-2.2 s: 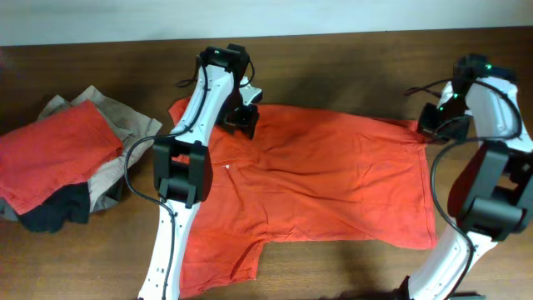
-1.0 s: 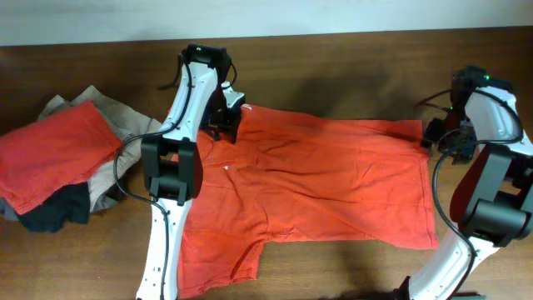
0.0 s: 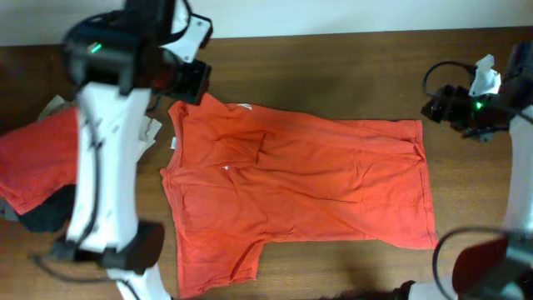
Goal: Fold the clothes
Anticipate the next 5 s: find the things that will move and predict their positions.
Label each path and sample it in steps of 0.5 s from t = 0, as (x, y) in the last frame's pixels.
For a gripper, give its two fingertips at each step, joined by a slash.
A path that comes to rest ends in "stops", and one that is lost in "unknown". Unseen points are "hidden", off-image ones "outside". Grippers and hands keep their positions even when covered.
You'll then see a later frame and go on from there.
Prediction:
orange-red t-shirt: (291, 184) (291, 184) (291, 184) (290, 179) (289, 167) (287, 154) (286, 149) stops
robot's left gripper: (179, 78)/(204, 86) (164, 155)/(189, 160) (197, 139)/(220, 144) (218, 139)/(237, 143) (222, 133)/(237, 135) (221, 109)/(243, 108) (199, 87)/(229, 89) (155, 102)/(184, 106) (139, 186)/(176, 186) (167, 209)/(203, 207) (184, 206)/(189, 206)
robot's right gripper: (422, 111)/(450, 124) (409, 140)/(440, 155) (408, 136)/(411, 137) (378, 139)/(378, 139) (373, 129)/(373, 129) (366, 108)/(377, 115) (417, 90)/(438, 104) (438, 114)/(466, 131) (424, 142)/(456, 163) (400, 177)/(429, 199) (410, 181)/(439, 203)

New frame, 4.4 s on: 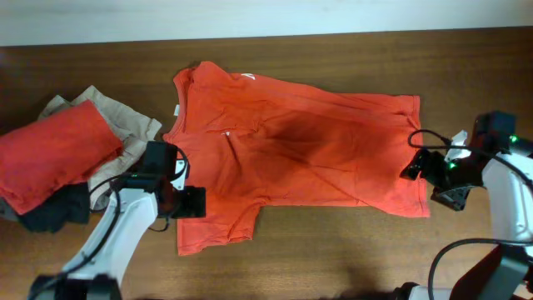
orange-red t-shirt: (286, 149) (286, 149) (286, 149) (286, 149) (287, 150) (287, 152) (285, 149) (286, 137) (291, 126) stops
robot's left gripper: (165, 209)/(201, 207) (179, 207)/(193, 206) (189, 206)/(189, 206) (191, 208)/(191, 208) (191, 209)/(191, 209) (189, 212)/(189, 212) (187, 189)/(187, 189) (187, 157)/(187, 157) (187, 118)/(190, 118) (179, 133)/(200, 132) (177, 145)/(199, 144)
robot's right gripper: (402, 175)/(431, 196) (405, 180)/(434, 202) (419, 186)/(440, 205) (391, 204)/(419, 230) (399, 211)/(405, 216) (410, 201)/(410, 201) (408, 182)/(408, 182) (416, 153)/(416, 153) (405, 130)/(409, 134) (383, 135)/(391, 144) (348, 152)/(348, 152)

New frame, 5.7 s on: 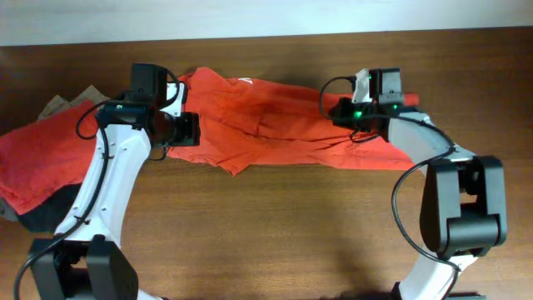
robot's right gripper: (329, 114)/(332, 115) (333, 155)/(334, 155) (326, 144)/(326, 144) (322, 140)/(326, 140) (325, 152)/(331, 155) (328, 140)/(337, 151) (326, 145)/(327, 145) (311, 132)/(325, 149) (318, 119)/(330, 135) (326, 146)/(341, 162) (333, 149)/(341, 157)

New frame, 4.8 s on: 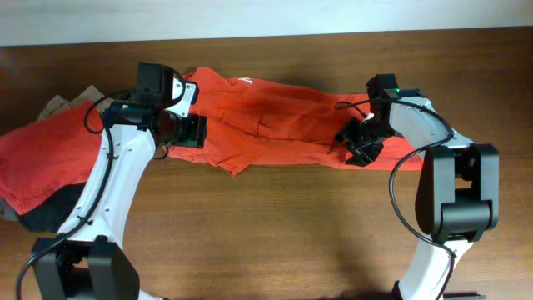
robot's left gripper: (177, 130)/(203, 133) (176, 130)/(203, 134) (176, 130)/(204, 133) (177, 142)/(204, 147) (223, 139)/(243, 157) (228, 153)/(241, 168) (227, 161)/(227, 161) (231, 142)/(232, 142) (242, 112)/(242, 112) (220, 94)/(239, 127) (225, 136)/(246, 150)
robot's right gripper: (332, 149)/(346, 162) (332, 148)/(332, 149) (331, 126)/(332, 126) (337, 122)/(358, 141) (378, 100)/(406, 119) (377, 105)/(406, 124) (377, 105)/(406, 124) (378, 105)/(407, 124) stops

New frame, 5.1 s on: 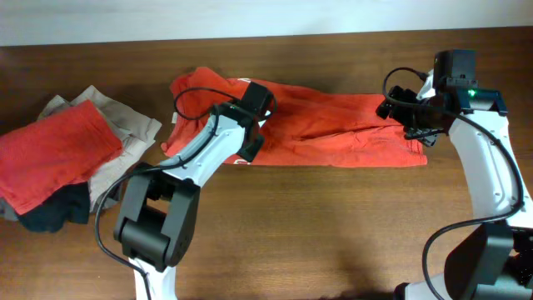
robot's left gripper: (226, 136)/(247, 148) (223, 138)/(234, 144) (214, 135)/(214, 135) (211, 99)/(211, 99) (183, 77)/(215, 101) (231, 111)/(232, 111) (244, 116)/(244, 116) (251, 89)/(252, 90) (225, 63)/(253, 84) (215, 118)/(220, 120) (209, 138)/(211, 138)
robot's right gripper: (378, 110)/(408, 129) (378, 111)/(407, 130) (378, 111)/(407, 130) (379, 111)/(409, 130) (379, 113)/(409, 131) (377, 117)/(408, 133) (377, 118)/(408, 133) (378, 121)/(408, 136) (379, 123)/(412, 138) (384, 136)/(401, 145) (405, 149)/(408, 151)

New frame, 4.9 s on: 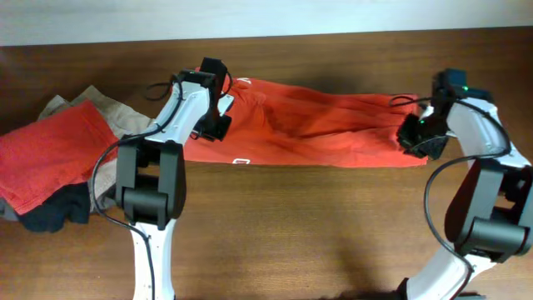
orange-red t-shirt: (289, 126) (286, 126) (287, 125) (287, 126) (287, 127) (287, 127) (287, 127) (287, 127) (286, 127) (305, 129) (337, 132)
robot's left gripper: (209, 137)/(212, 138) (205, 138)/(206, 138) (199, 137)/(199, 137) (193, 139)/(201, 141) (198, 104)/(210, 106) (190, 99)/(214, 104) (175, 75)/(205, 81) (175, 78)/(205, 85) (175, 84)/(203, 90) (149, 70)/(181, 76) (134, 65)/(169, 71)
robot's right gripper: (400, 149)/(404, 152) (405, 152)/(405, 152) (418, 156)/(418, 156) (408, 147)/(419, 157) (405, 105)/(410, 110) (411, 106)/(436, 125) (406, 133)/(428, 148) (388, 121)/(407, 131) (396, 126)/(401, 130) (399, 136)/(399, 136) (453, 123)/(454, 123)

